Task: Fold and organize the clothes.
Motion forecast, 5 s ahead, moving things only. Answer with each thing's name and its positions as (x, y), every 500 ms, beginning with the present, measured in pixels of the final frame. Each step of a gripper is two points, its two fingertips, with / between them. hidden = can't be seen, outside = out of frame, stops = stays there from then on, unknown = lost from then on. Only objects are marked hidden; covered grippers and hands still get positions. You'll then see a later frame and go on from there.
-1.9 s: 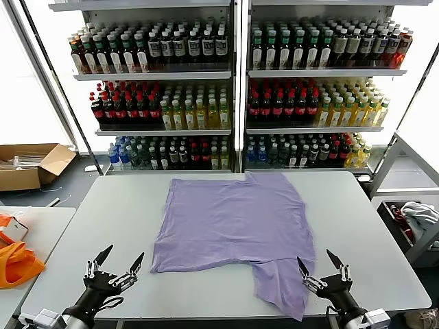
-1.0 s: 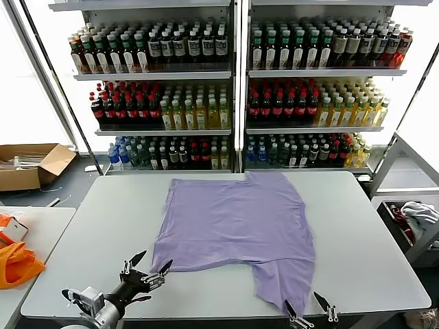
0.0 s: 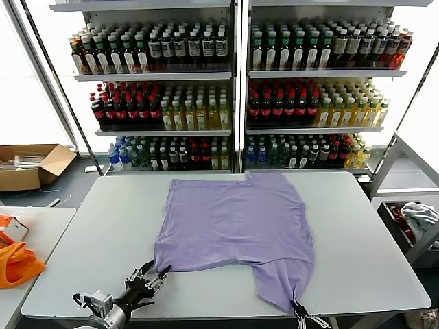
purple T-shirt: (241, 230) (240, 230) (236, 228) (232, 224) (227, 220) (225, 216) (225, 215) (225, 215) (226, 216) (227, 218) (221, 230)
robot's left gripper: (157, 263)/(171, 267) (161, 263)/(163, 264) (151, 260)/(152, 261) (145, 258)/(146, 259) (145, 237)/(146, 237) (148, 219)/(150, 220) (138, 218)/(154, 220) (140, 231)/(163, 234) (150, 236)/(160, 237) (152, 238)/(153, 238) (143, 256)/(145, 257)
robot's right gripper: (292, 310)/(290, 310) (284, 306)/(282, 306) (276, 300)/(274, 301) (280, 266)/(278, 266) (281, 223)/(279, 223) (273, 205)/(270, 206) (293, 218)/(275, 221) (301, 242)/(283, 245) (295, 247)/(291, 248) (291, 250)/(289, 250) (292, 262)/(290, 263)

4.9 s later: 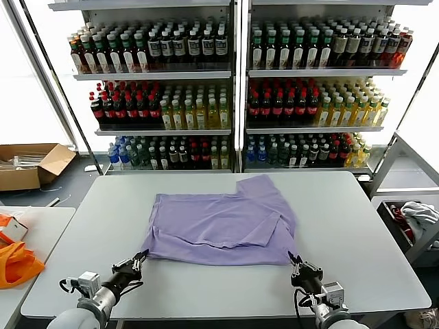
purple T-shirt: (223, 227) (215, 245) (213, 254) (213, 254) (213, 254) (213, 254) (212, 253) (210, 250) (210, 249) (209, 255) (210, 265)
robot's left gripper: (146, 252)/(148, 252) (127, 277)/(128, 278) (110, 270)/(125, 271) (115, 239)/(141, 246) (127, 219)/(149, 226) (132, 212)/(152, 218) (140, 215)/(151, 219) (144, 215)/(146, 216) (142, 210)/(144, 210) (141, 221)/(143, 222) (138, 254)/(140, 255)
robot's right gripper: (291, 259)/(289, 259) (291, 281)/(289, 281) (310, 260)/(292, 266) (299, 214)/(275, 224) (274, 188)/(253, 196) (268, 189)/(249, 195) (261, 194)/(248, 199) (252, 194)/(251, 195) (261, 188)/(260, 188) (273, 214)/(272, 214) (280, 245)/(278, 245)

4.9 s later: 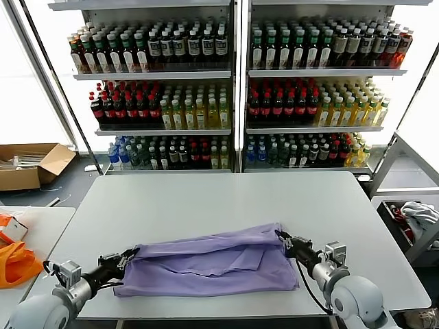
purple T-shirt: (210, 265) (212, 265) (213, 265) (213, 265) (213, 265) (197, 264) (155, 258) (156, 256) (168, 260) (172, 261) (172, 261)
robot's left gripper: (139, 249)/(140, 250) (127, 252)/(139, 257) (118, 250)/(145, 255) (119, 267)/(147, 266) (134, 272)/(146, 271) (133, 265)/(135, 265) (80, 234)/(82, 234) (105, 216)/(107, 216) (161, 241)/(163, 241) (179, 246)/(182, 246) (177, 238)/(188, 240)
robot's right gripper: (278, 240)/(277, 241) (292, 244)/(280, 247) (319, 233)/(293, 241) (329, 237)/(301, 244) (331, 235)/(303, 243) (331, 231)/(303, 239) (331, 232)/(303, 240) (332, 235)/(303, 243) (333, 239)/(304, 247) (332, 244)/(302, 251) (326, 246)/(298, 253)

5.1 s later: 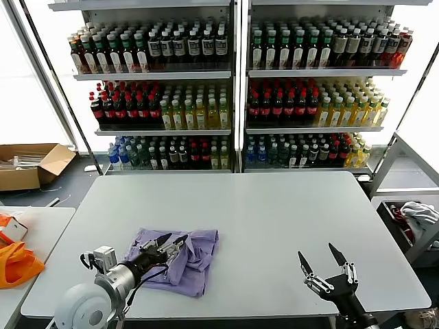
purple T-shirt: (172, 261) (172, 261) (172, 261) (174, 261) (167, 260) (106, 248) (114, 243) (162, 244) (180, 246) stops
robot's left gripper: (173, 234)/(188, 235) (126, 226)/(151, 224) (118, 244)/(140, 242) (136, 251)/(145, 250) (130, 246)/(132, 245) (58, 225)/(60, 224) (129, 222)/(130, 222) (207, 234)/(208, 234) (207, 220)/(221, 222) (164, 202)/(191, 203) (148, 198)/(176, 197)
robot's right gripper: (326, 246)/(297, 253) (322, 245)/(294, 254) (324, 244)/(295, 252) (323, 243)/(294, 251) (321, 241)/(293, 249) (317, 239)/(289, 247) (313, 244)/(286, 252) (314, 248)/(286, 255) (301, 251)/(274, 257) (257, 254)/(231, 258) (230, 257)/(207, 260)

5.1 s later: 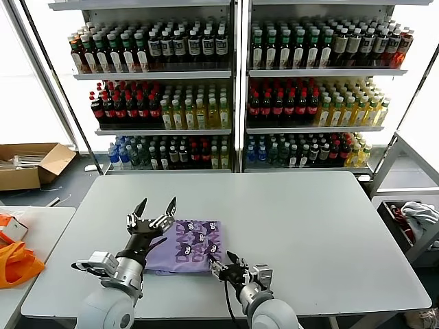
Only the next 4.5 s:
purple T-shirt: (182, 247) (180, 247) (198, 245) (223, 243) (233, 243) stops
robot's left gripper: (148, 199)/(175, 197) (143, 201)/(171, 200) (140, 205)/(167, 203) (144, 206)/(171, 204) (141, 206)/(167, 203) (135, 208)/(162, 205) (136, 209)/(162, 206) (132, 211)/(159, 208) (122, 215)/(150, 213) (115, 222)/(145, 222)
robot's right gripper: (226, 256)/(206, 258) (212, 253)/(206, 254) (231, 246)/(230, 246) (271, 240)/(265, 241) (284, 220)/(262, 223) (239, 214)/(214, 221) (237, 222)/(214, 229) (268, 191)/(240, 196) (326, 210)/(297, 211) (346, 226)/(317, 227)

